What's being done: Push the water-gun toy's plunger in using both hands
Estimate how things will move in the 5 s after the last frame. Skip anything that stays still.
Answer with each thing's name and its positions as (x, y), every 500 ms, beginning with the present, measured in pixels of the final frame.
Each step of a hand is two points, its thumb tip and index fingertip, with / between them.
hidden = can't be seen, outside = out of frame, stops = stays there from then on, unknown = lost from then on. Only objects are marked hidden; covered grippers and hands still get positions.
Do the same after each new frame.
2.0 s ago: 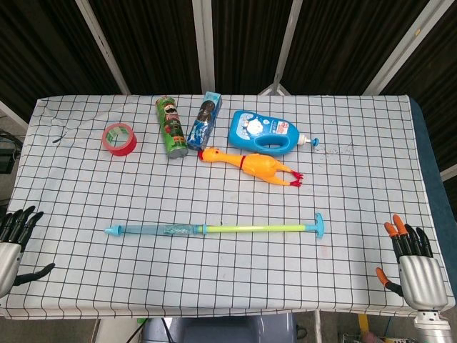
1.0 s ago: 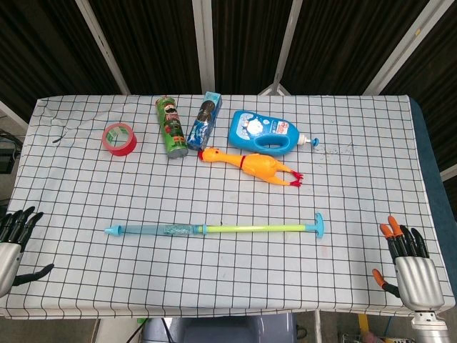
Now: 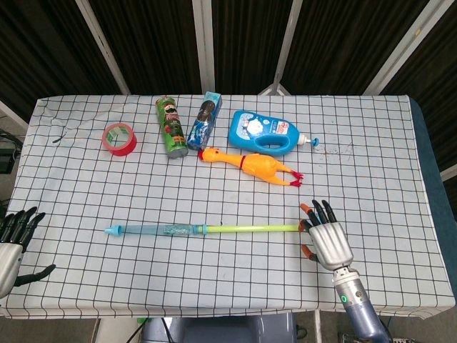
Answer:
left robot hand: (55, 266)/(44, 214) (56, 265)/(46, 213) (58, 266)/(48, 214) (57, 264)/(46, 213) (57, 264)/(45, 212) (61, 261)/(51, 211) (79, 245)/(74, 208) (102, 236)/(101, 208) (122, 237)/(121, 214) (127, 237)/(126, 220) (128, 234)/(126, 221)
right robot hand: (303, 247)/(300, 229) (293, 236)/(290, 220) (300, 232)/(298, 218) (303, 233)/(302, 222) (306, 233)/(305, 222) stops

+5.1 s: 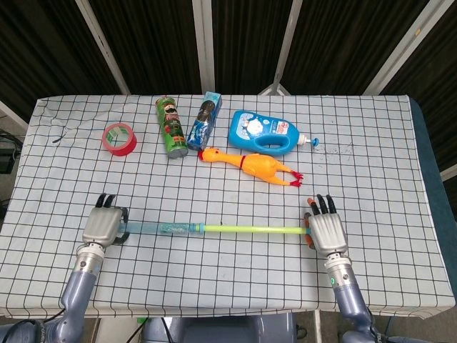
left robot hand: (128, 233)/(126, 222) (128, 229)/(125, 218) (132, 227)/(131, 215) (145, 231)/(144, 219) (153, 231)/(152, 219) (157, 231)/(156, 219) (159, 233)/(159, 221) (161, 234)/(160, 222) (159, 238)/(160, 219) (154, 243)/(158, 213) (122, 246)/(124, 205)
right robot hand: (307, 235)/(307, 225) (304, 233)/(304, 223) (297, 233)/(296, 223) (289, 236)/(288, 226) (279, 238)/(278, 228) (271, 240)/(270, 230) (267, 242)/(266, 232) (266, 242)/(266, 233) (272, 243)/(268, 224) (280, 243)/(271, 209) (306, 245)/(301, 204)

